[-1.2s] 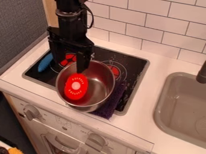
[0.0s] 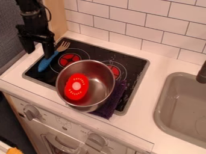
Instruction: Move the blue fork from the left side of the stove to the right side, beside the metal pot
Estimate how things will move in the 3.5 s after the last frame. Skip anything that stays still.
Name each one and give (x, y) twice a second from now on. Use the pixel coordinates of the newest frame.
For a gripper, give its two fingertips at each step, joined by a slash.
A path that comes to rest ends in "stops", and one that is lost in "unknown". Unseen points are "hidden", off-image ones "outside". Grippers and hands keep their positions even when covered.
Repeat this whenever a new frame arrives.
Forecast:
blue-handled fork: (53, 57) (53, 57) (51, 56) (58, 45) (98, 52) (136, 63) stops
black robot gripper: (30, 52)/(48, 58) (37, 60)/(52, 65) (38, 62)/(49, 65) (48, 50)/(57, 53) (89, 58)/(99, 61) (126, 71)/(137, 75) (125, 71)/(139, 76) (123, 62)/(144, 69)

